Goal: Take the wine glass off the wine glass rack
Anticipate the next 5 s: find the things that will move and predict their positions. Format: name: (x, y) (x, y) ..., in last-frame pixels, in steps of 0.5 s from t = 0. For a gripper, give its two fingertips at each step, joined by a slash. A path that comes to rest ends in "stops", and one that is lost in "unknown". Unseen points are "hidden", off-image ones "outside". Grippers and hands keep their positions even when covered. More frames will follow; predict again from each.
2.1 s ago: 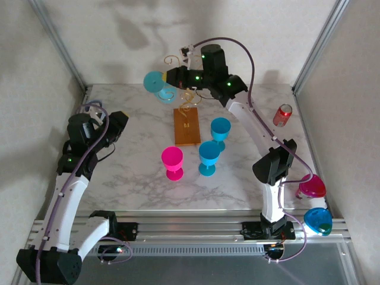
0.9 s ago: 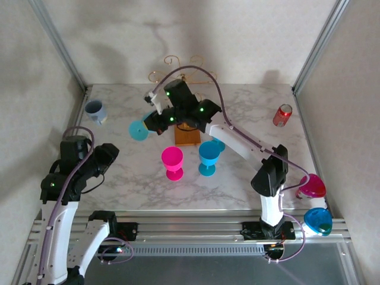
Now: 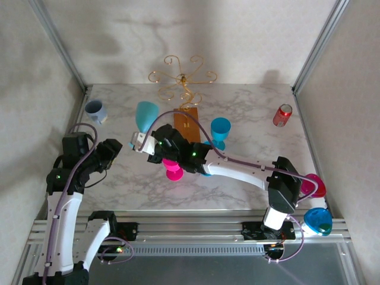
teal plastic wine glass: (144, 121) (142, 115) (139, 114) (139, 114) (138, 114) (138, 114) (141, 114) (144, 115) (145, 118) (145, 120) (144, 121)
robot's left gripper: (115, 153)/(120, 145) (119, 148)/(123, 140) (122, 143)/(124, 135) (127, 144)/(129, 137) (130, 140)/(131, 134) (130, 139)/(131, 135) (131, 135)/(131, 135) (132, 136)/(132, 136) (132, 138)/(132, 138) stops
robot's right gripper: (141, 144)/(141, 144) (139, 141)/(139, 141) (137, 142)/(137, 142) (137, 141)/(137, 141) (136, 140)/(136, 140) (136, 141)/(136, 141) (136, 142)/(136, 142) (137, 144)/(138, 140) (141, 137)/(144, 130) (145, 114)/(153, 101) (147, 107)/(155, 100)

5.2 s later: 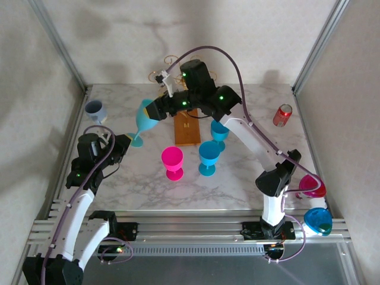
teal plastic wine glass: (144, 122) (144, 122) (144, 122) (144, 122) (144, 123) (144, 123) (144, 123) (145, 125) (147, 128) (153, 132) (156, 135)
robot's left gripper: (130, 138)/(130, 138) (129, 138)/(129, 138) (129, 139)/(129, 139) (128, 139)/(128, 139) (128, 139)/(128, 139) (128, 139)/(128, 139) (128, 139)/(128, 139) (124, 142)/(127, 137) (118, 153)/(121, 146) (115, 152)/(119, 146) (115, 152)/(119, 145)
robot's right gripper: (144, 112)/(152, 106) (144, 113)/(151, 108) (144, 114)/(150, 110) (144, 115)/(148, 112) (145, 114)/(146, 114) (145, 114)/(146, 114) (145, 115)/(145, 115) (145, 116)/(145, 116) (142, 125)/(142, 125) (147, 131)/(147, 131) (147, 132)/(147, 132)

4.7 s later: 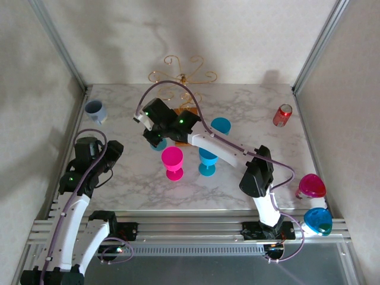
teal plastic wine glass: (157, 134) (156, 135) (157, 138) (157, 139) stops
robot's left gripper: (115, 152)/(119, 145) (115, 152)/(119, 145) (114, 151)/(119, 145) (114, 151)/(119, 145) (114, 151)/(119, 145) (114, 151)/(119, 145) (114, 151)/(119, 145) (114, 150)/(118, 143) (109, 143)/(114, 137) (97, 127)/(109, 119) (91, 121)/(111, 111)
robot's right gripper: (149, 133)/(149, 133) (147, 135)/(147, 135) (148, 137)/(148, 137) (148, 139)/(148, 139) (148, 140)/(148, 140) (148, 141)/(149, 140) (147, 143)/(150, 139) (146, 141)/(151, 135) (157, 126)/(165, 120) (215, 127)/(238, 121) (245, 130)/(268, 133)

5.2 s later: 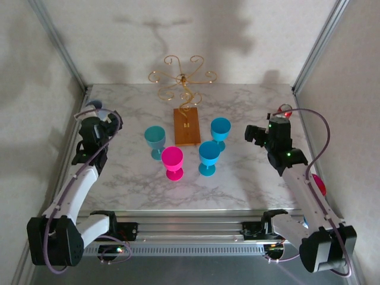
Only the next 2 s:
robot's left gripper: (91, 124)/(112, 114) (91, 135)/(111, 126) (94, 138)/(115, 131) (98, 141)/(119, 134) (99, 140)/(120, 134)
robot's right gripper: (251, 129)/(273, 134) (250, 135)/(271, 139) (251, 135)/(271, 139) (250, 139)/(269, 142) (249, 138)/(269, 140)

